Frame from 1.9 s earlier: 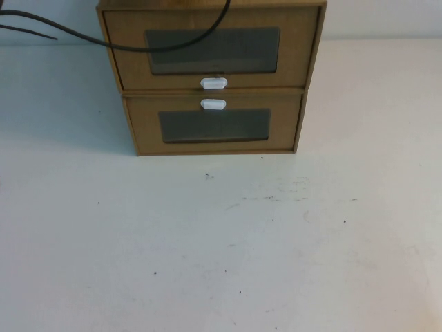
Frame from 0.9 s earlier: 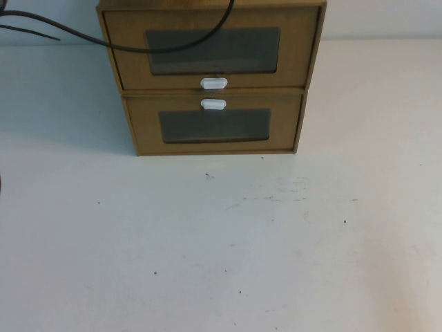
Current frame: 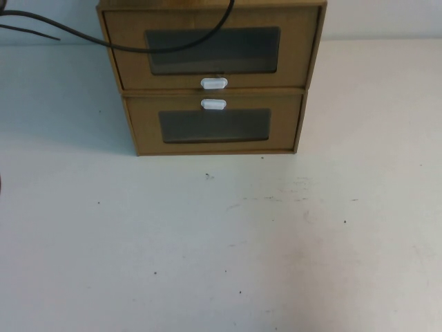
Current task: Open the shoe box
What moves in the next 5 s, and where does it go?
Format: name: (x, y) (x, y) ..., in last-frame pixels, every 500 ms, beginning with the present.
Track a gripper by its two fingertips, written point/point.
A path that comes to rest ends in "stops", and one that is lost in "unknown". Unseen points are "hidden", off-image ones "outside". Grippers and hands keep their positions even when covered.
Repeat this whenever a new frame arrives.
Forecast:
brown cardboard shoe box with window and white handle: (215, 123) (215, 123) (215, 123) (215, 124) (217, 132) stops
right gripper: outside (318, 176)/(325, 191) (264, 138)/(261, 153) (222, 123)/(218, 139) (218, 98)/(213, 127) (228, 78)/(221, 110) (225, 78)/(219, 108) (217, 84)/(214, 102) (215, 83)/(214, 98) stops

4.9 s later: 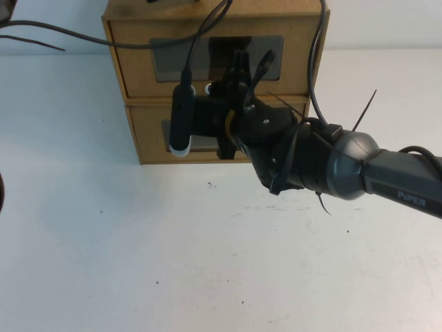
brown cardboard shoe box with window and white handle: (216, 50) (220, 53) (225, 57) (230, 59) (236, 57) (234, 57) (235, 60) (237, 67) (238, 70) stops
brown cardboard shoe box with window and white handle: (217, 132) (221, 138) (225, 144) (229, 148) (232, 146) (232, 145) stops
right gripper: (217, 84)/(215, 95) (222, 92)/(221, 102) (227, 100)/(226, 110) (233, 106)/(232, 115) (241, 99)/(239, 108) (240, 100)/(238, 109) (243, 107)/(240, 116) (246, 120)/(243, 132) (245, 120)/(242, 139) (245, 123)/(242, 145) (247, 135)/(245, 149)

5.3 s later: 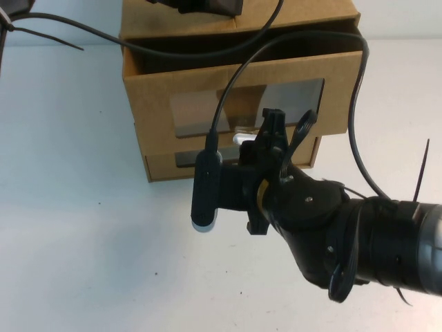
brown cardboard shoe box with window and white handle: (241, 72) (241, 72) (242, 71) (242, 71) (242, 70) (242, 71) (244, 75) (253, 95) (257, 107) stops
left gripper: (242, 3)/(239, 15) (242, 3)/(239, 14) (242, 2)/(239, 14) (242, 2)/(239, 13) (243, 2)/(240, 12) (242, 1)/(240, 12) (242, 1)/(240, 11) (243, 1)/(241, 11) (242, 1)/(238, 8) (238, 0)/(233, 2) outside
right gripper: (248, 142)/(247, 151) (249, 139)/(247, 149) (249, 136)/(248, 147) (250, 134)/(248, 144) (251, 131)/(249, 141) (251, 132)/(249, 141) (255, 145)/(253, 153) (274, 177)/(271, 186) (295, 196)/(286, 216) (311, 194)/(294, 232) outside

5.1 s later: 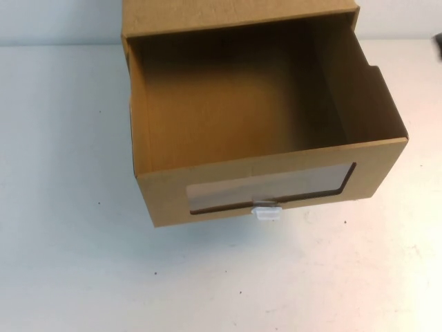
left gripper: outside outside outside outside (12, 255)/(25, 260) (16, 259)/(28, 265) (20, 264)/(32, 269) (24, 268)/(35, 274) (24, 268)/(35, 274) (20, 267)/(31, 273) (10, 284)/(20, 288)

